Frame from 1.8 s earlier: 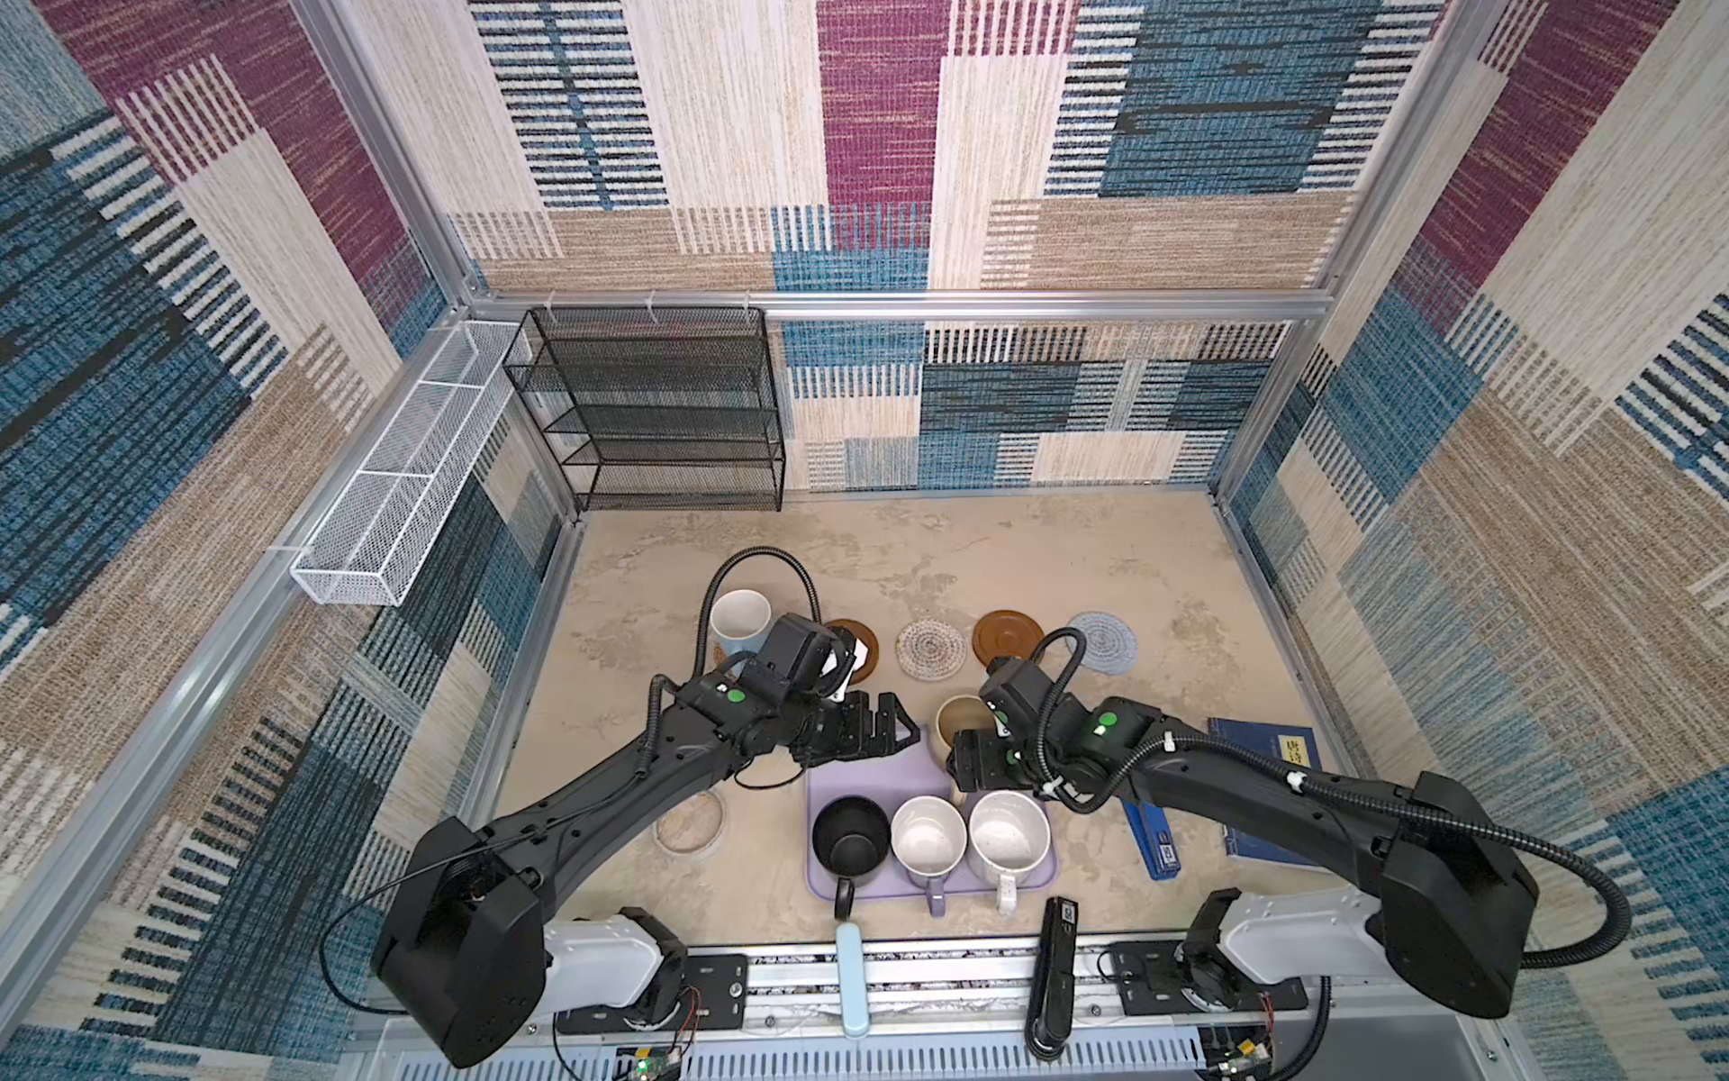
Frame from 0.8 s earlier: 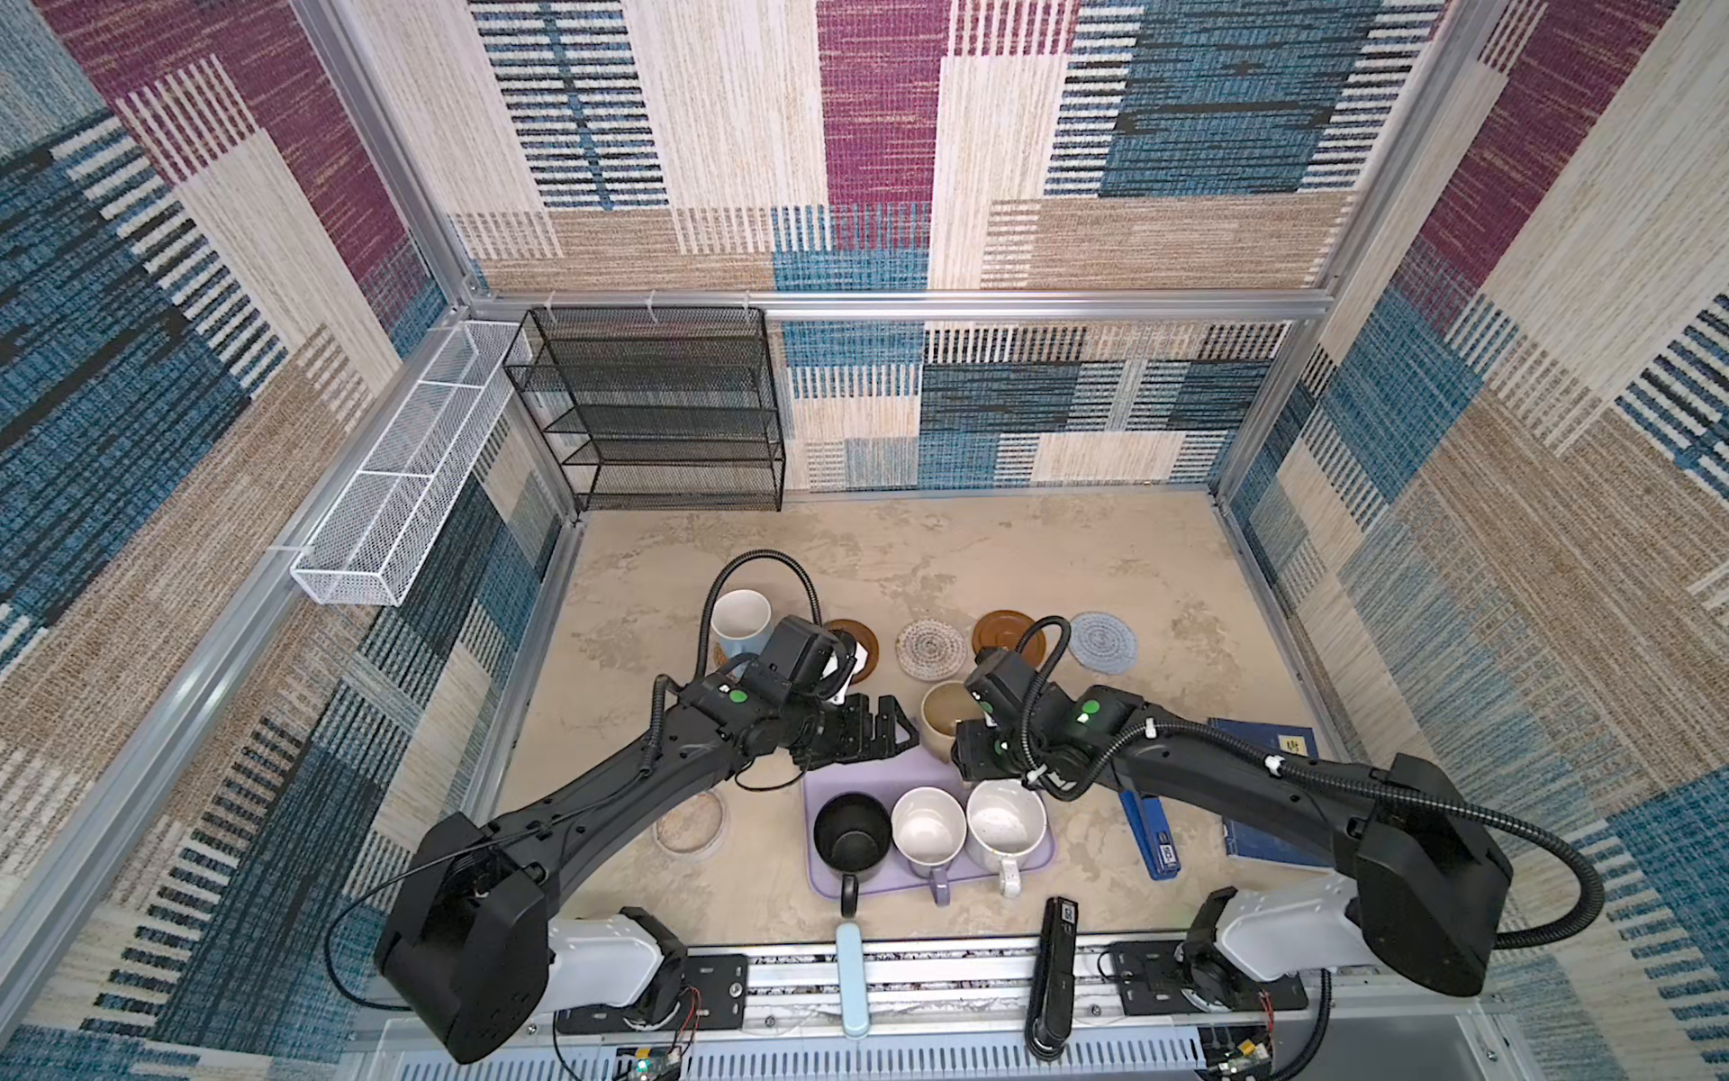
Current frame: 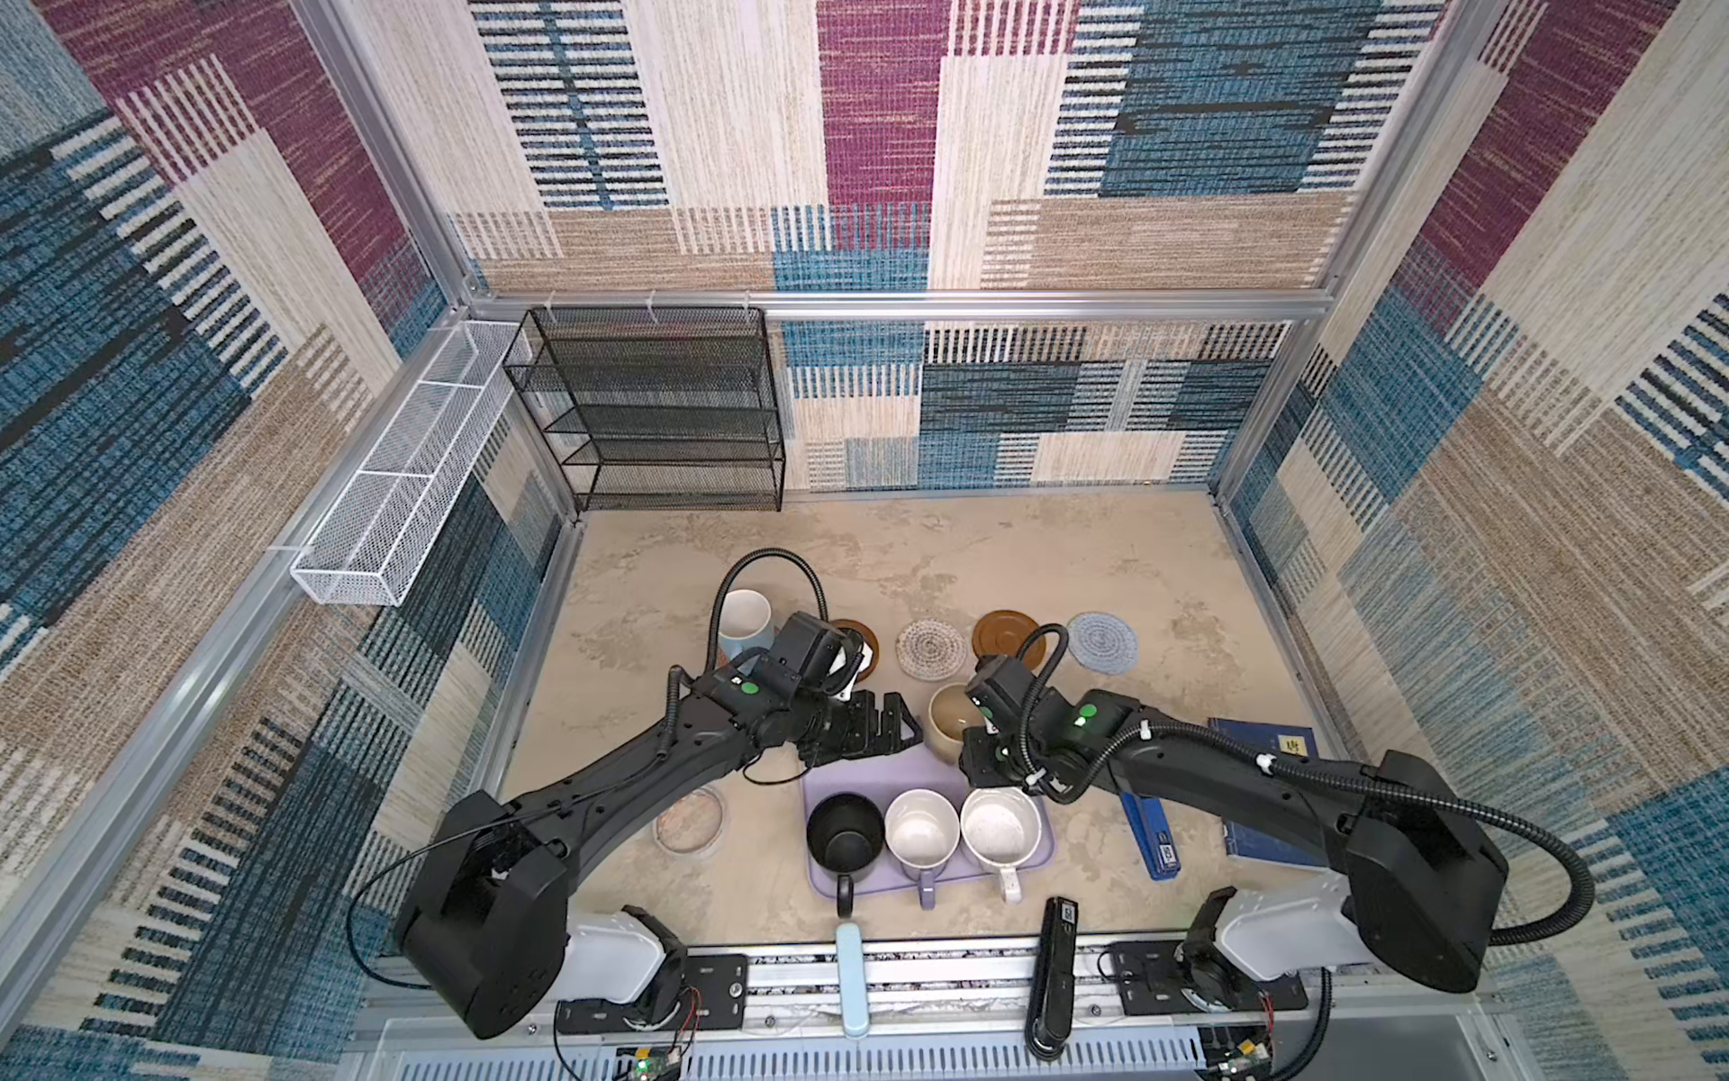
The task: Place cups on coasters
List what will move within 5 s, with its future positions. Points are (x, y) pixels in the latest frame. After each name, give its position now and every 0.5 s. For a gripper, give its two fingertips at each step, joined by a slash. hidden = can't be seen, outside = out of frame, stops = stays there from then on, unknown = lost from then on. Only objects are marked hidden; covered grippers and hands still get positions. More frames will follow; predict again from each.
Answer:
beige mug: (956, 719) (946, 711) (946, 711) (949, 704) (950, 699) (945, 687) (934, 660) (897, 622) (850, 593) (844, 609) (842, 625)
robot's left gripper: (862, 749)/(922, 738) (867, 744)/(926, 734) (869, 743)/(928, 733) (871, 741)/(930, 731) (874, 744)/(932, 733) (875, 731)/(933, 722) (868, 705)/(925, 697) (796, 677)/(858, 659) (765, 707)/(827, 685) (758, 730)/(819, 706) (760, 738)/(820, 713)
robot's right gripper: (961, 764)/(983, 762) (957, 746)/(977, 744) (957, 745)/(976, 742) (956, 748)/(980, 743) (964, 743)/(977, 740) (959, 728)/(971, 724) (955, 707)/(968, 704) (908, 651)/(921, 649) (861, 623)/(873, 622) (847, 646)/(860, 644) (844, 660)/(857, 658)

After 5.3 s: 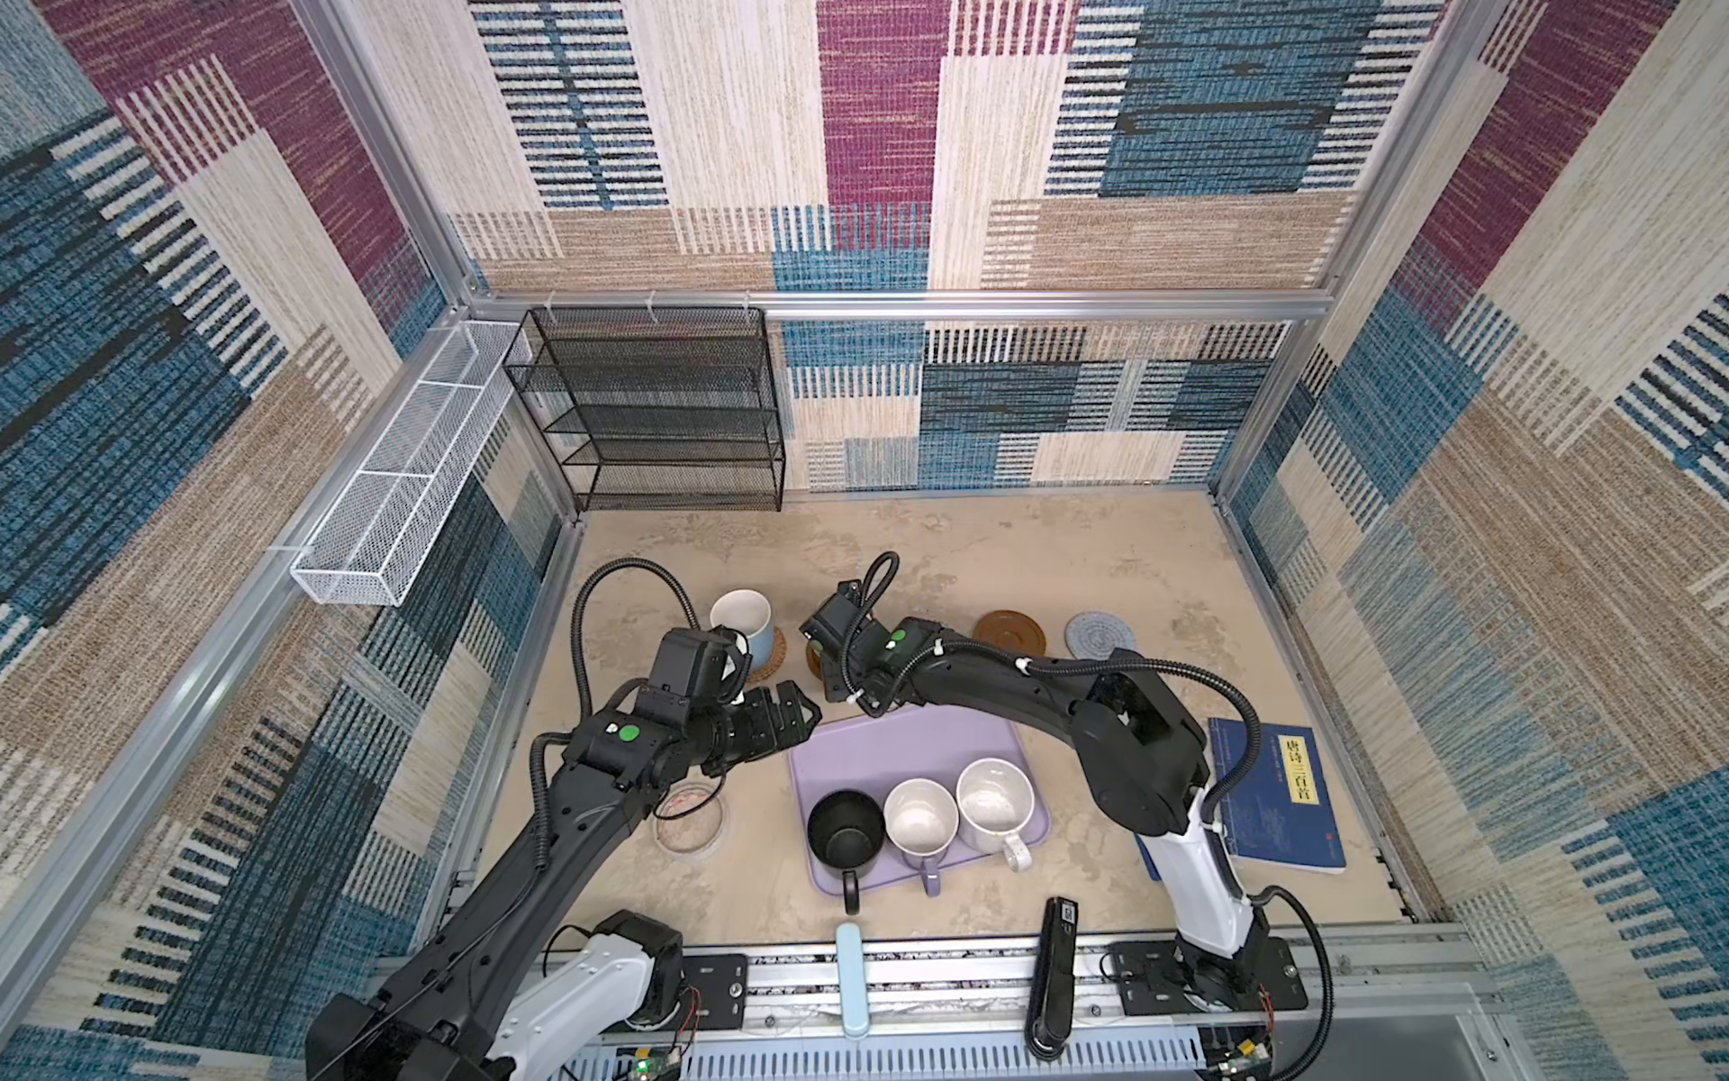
robot's left gripper: (760, 739)/(820, 714) (762, 740)/(821, 715) (762, 742)/(822, 717) (781, 766)/(846, 749) (786, 811)/(860, 812) (798, 848)/(877, 861) (797, 864)/(877, 879) (815, 871)/(875, 881) (833, 877)/(864, 883) stops
robot's right gripper: (845, 669)/(858, 668) (836, 675)/(857, 672) (843, 670)/(871, 666) (904, 669)/(940, 665) (960, 696)/(983, 693) (974, 710)/(991, 707) (997, 721)/(1011, 720) (1015, 742)/(1030, 741) (992, 681)/(1041, 679) (978, 667)/(1039, 663) (973, 654)/(1032, 651)

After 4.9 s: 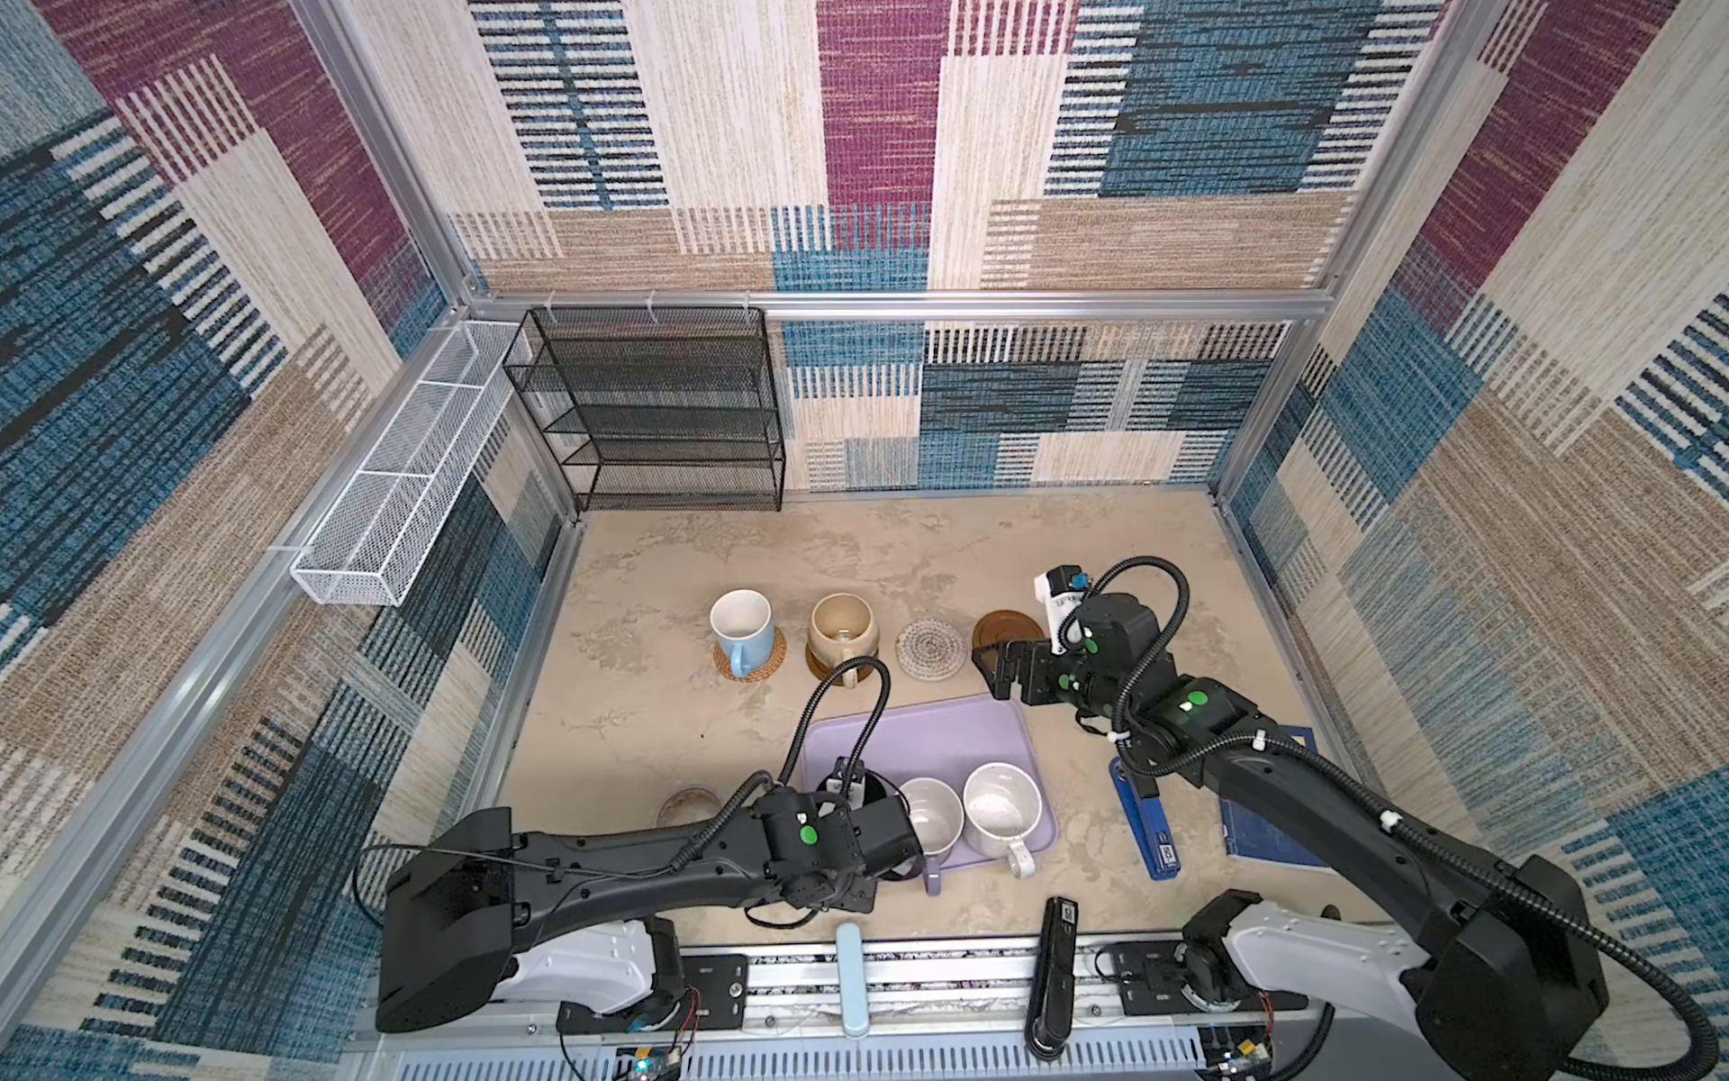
black mug: (864, 811) (862, 808) (861, 806) (860, 804) (858, 802) (856, 787) (856, 749) (918, 670) (948, 630) hidden hidden
robot's left gripper: (831, 872)/(854, 876) (838, 870)/(851, 873) (837, 859)/(850, 862) (828, 865)/(850, 870) (829, 859)/(849, 864) (827, 850)/(840, 853) (840, 807)/(853, 809) (881, 727)/(894, 730) (917, 679)/(929, 681) (927, 667)/(938, 668) (928, 667)/(938, 668)
robot's right gripper: (974, 655)/(1033, 652) (972, 651)/(1030, 650) (972, 645)/(1028, 643) (970, 647)/(1026, 645) (970, 648)/(1025, 647) (973, 652)/(1028, 651) (967, 658)/(1020, 655) (969, 651)/(1022, 649) (990, 637)/(1051, 640) (1002, 645)/(1065, 647) (1008, 656)/(1071, 659)

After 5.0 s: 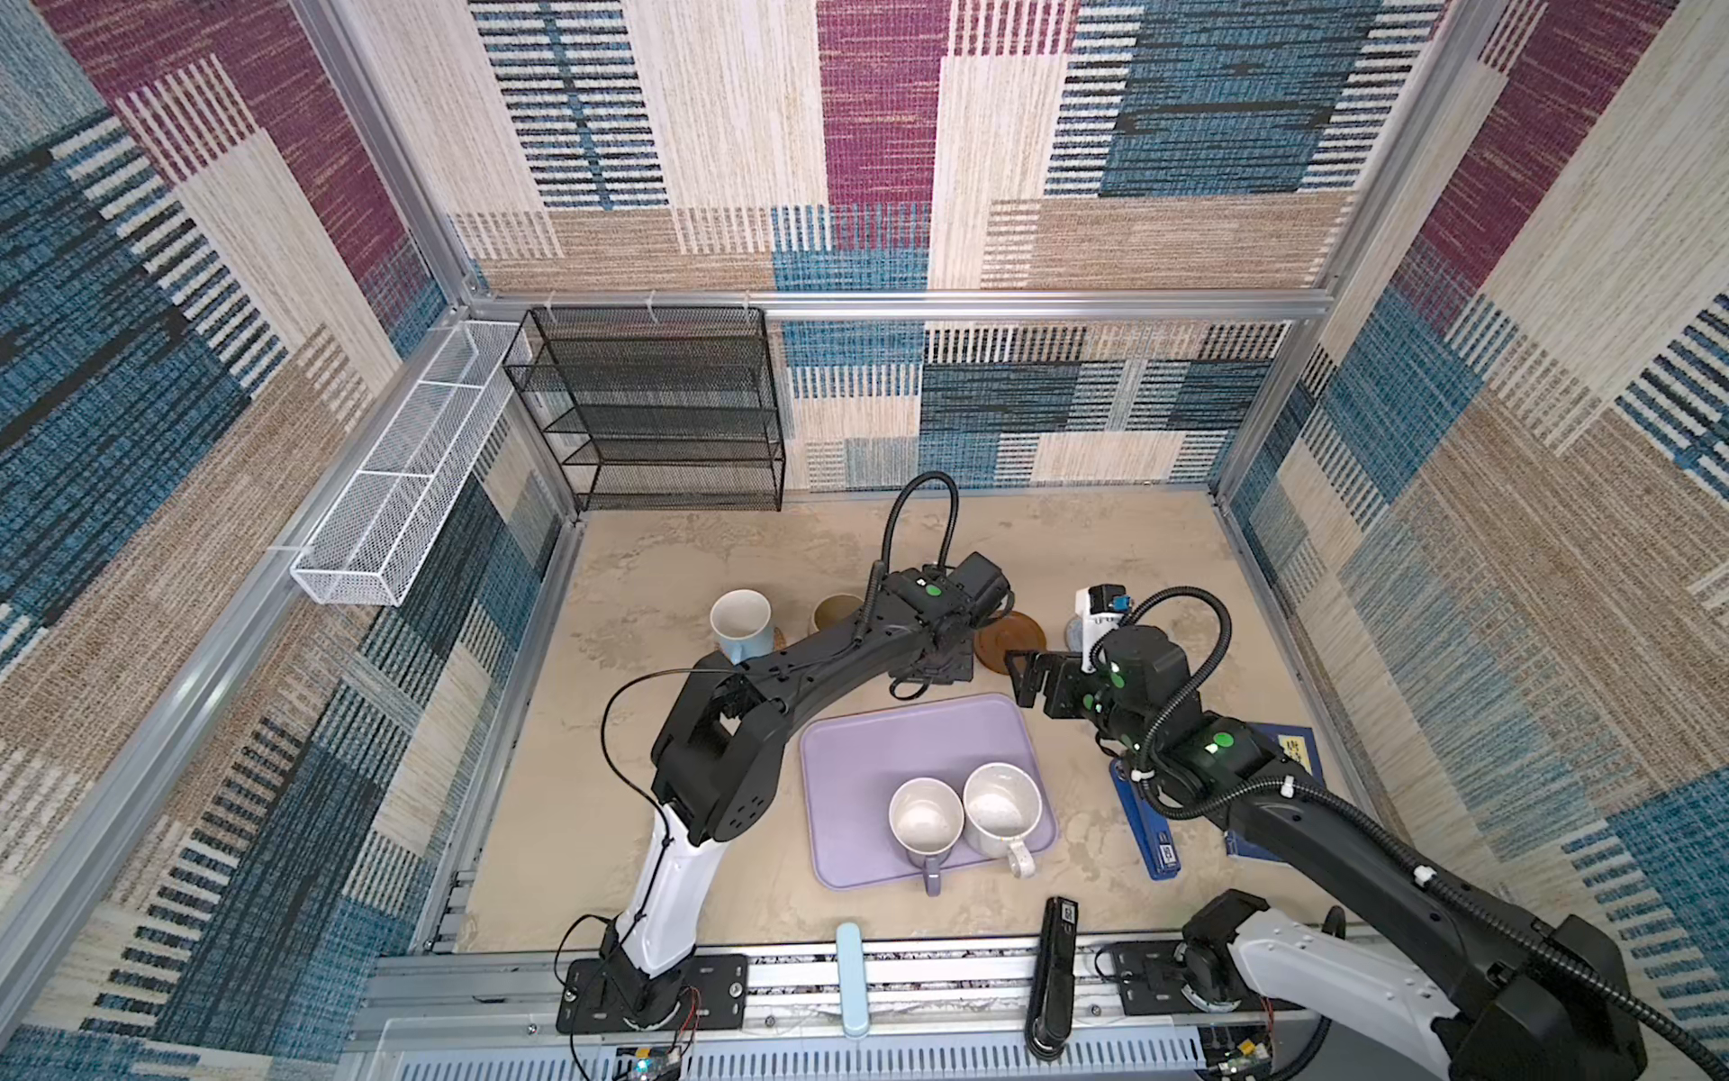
robot's left gripper: (927, 668)/(938, 669) (930, 667)/(941, 667) (925, 671)/(936, 671) (914, 661)/(954, 662) (895, 650)/(969, 648) (850, 709)/(923, 711) (820, 758)/(892, 760) (814, 772)/(885, 772) (815, 786)/(884, 785) (813, 796)/(881, 793) (812, 808)/(878, 797)
robot's right gripper: (1007, 655)/(1071, 658) (1010, 658)/(1073, 661) (1010, 662)/(1073, 664) (1009, 662)/(1072, 665) (987, 685)/(1043, 676) (953, 750)/(1005, 734) (918, 821)/(955, 804) (908, 873)/(935, 860) (916, 882)/(942, 872) (912, 866)/(938, 858) (912, 851)/(938, 844)

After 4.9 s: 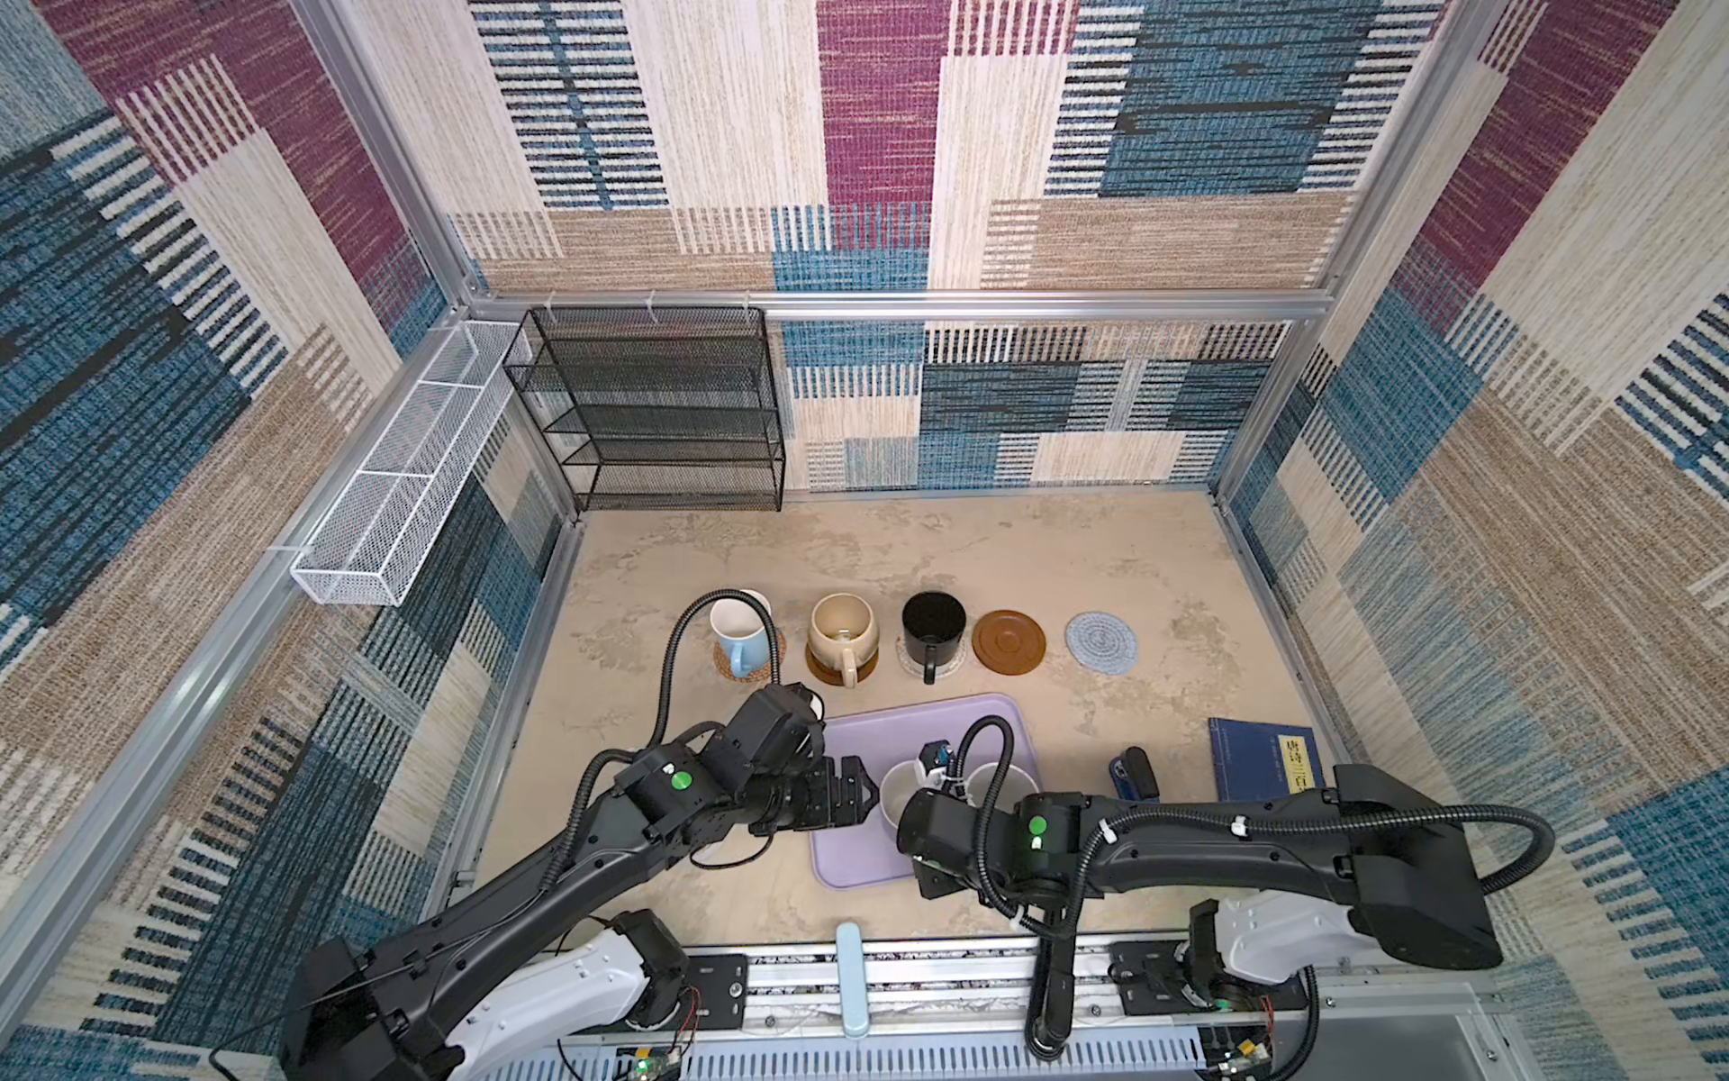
purple mug with white interior: (916, 805) (910, 797) (908, 792) (912, 787) (909, 779) (907, 755) (917, 720) (964, 672) (1025, 622) (1042, 599) (1024, 593)
robot's left gripper: (811, 806)/(877, 797) (813, 813)/(877, 800) (812, 815)/(876, 802) (810, 818)/(873, 804) (811, 815)/(872, 802) (817, 802)/(877, 784) (831, 760)/(882, 746) (839, 726)/(895, 714) (874, 712)/(936, 700) (920, 673)/(984, 665) (931, 668)/(994, 660)
robot's right gripper: (914, 853)/(937, 847) (910, 846)/(936, 839) (906, 840)/(930, 834) (912, 834)/(923, 832) (907, 834)/(918, 831) (897, 814)/(909, 811) (898, 784)/(909, 781) (947, 726)/(959, 724) (1024, 669)/(1036, 669) (1038, 644)/(1049, 644) (1022, 632)/(1033, 632)

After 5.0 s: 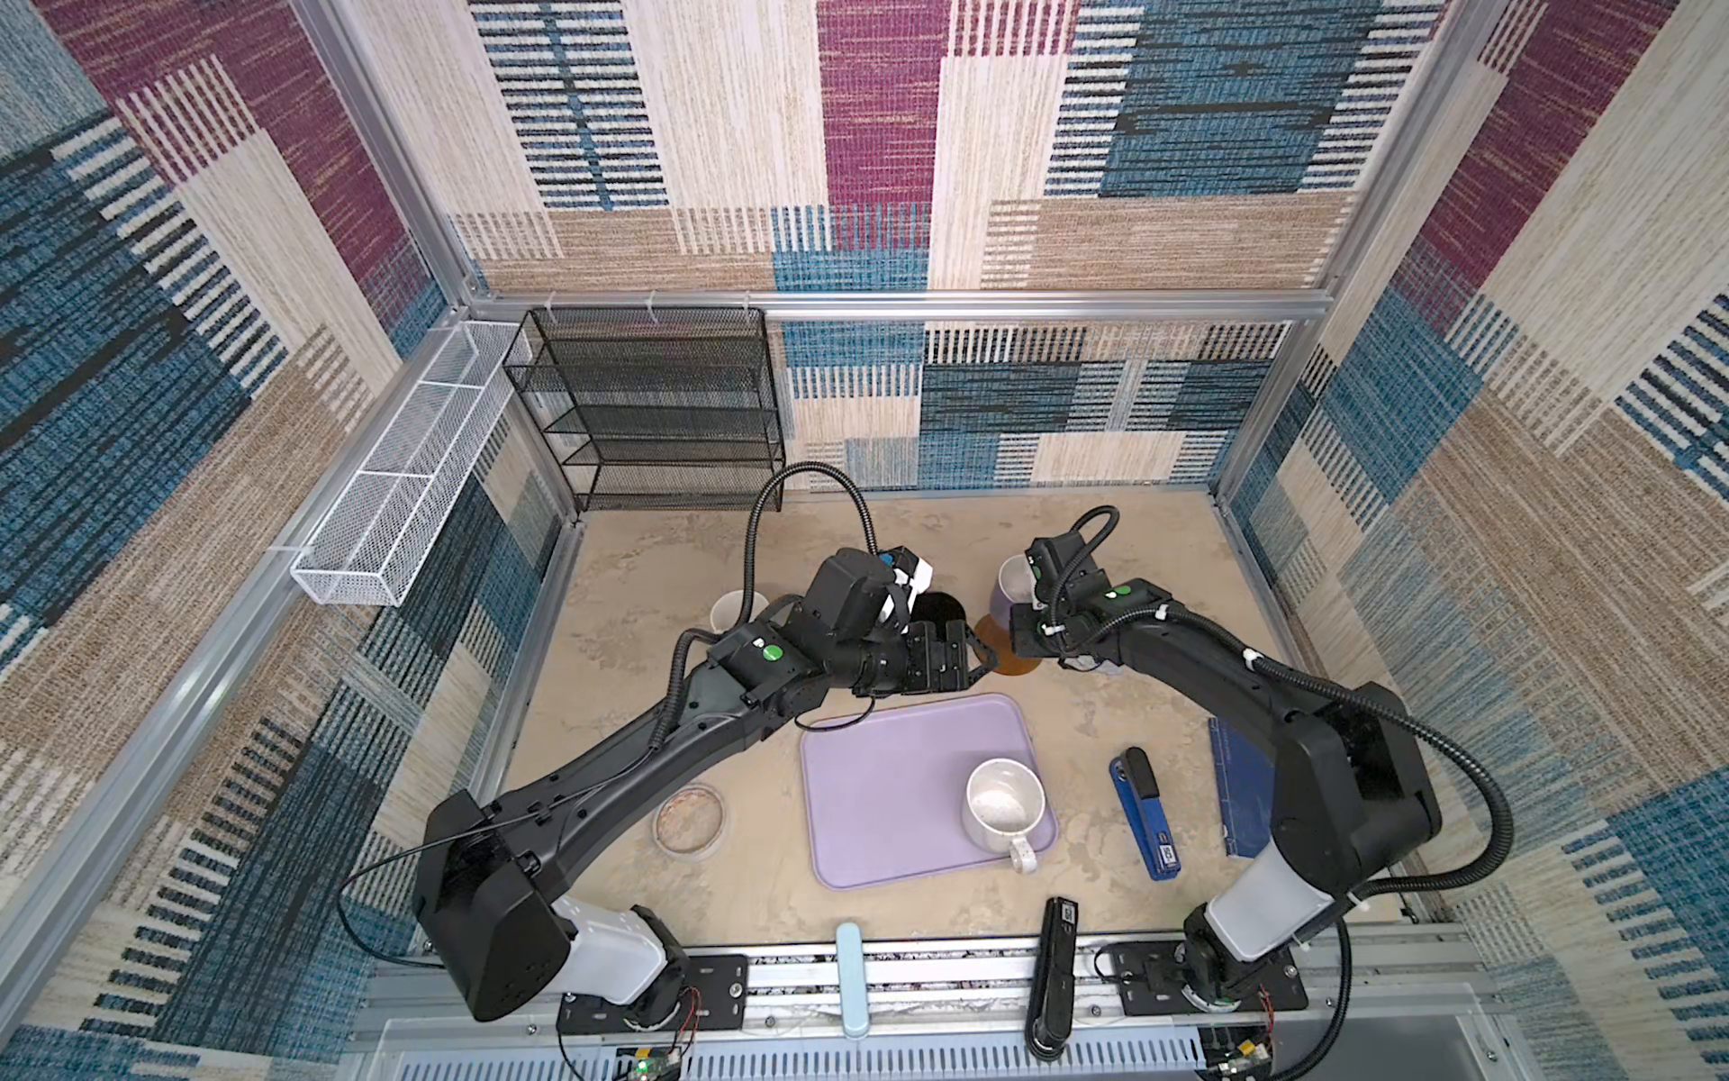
robot's left gripper: (932, 668)/(995, 660) (927, 670)/(989, 660) (928, 671)/(990, 661) (927, 674)/(988, 665) (926, 673)/(987, 664) (917, 671)/(978, 662) (905, 695)/(964, 696) (890, 767)/(949, 768) (861, 784)/(925, 780) stops
robot's right gripper: (1022, 633)/(1032, 633) (1017, 642)/(1028, 642) (1020, 653)/(1031, 653) (1018, 660)/(1028, 659) (1011, 652)/(1030, 652) (1005, 618)/(1073, 620) (1023, 676)/(1085, 676) (995, 786)/(1051, 781) (985, 839)/(1044, 828) (992, 861)/(1042, 851) (1002, 856)/(1022, 853)

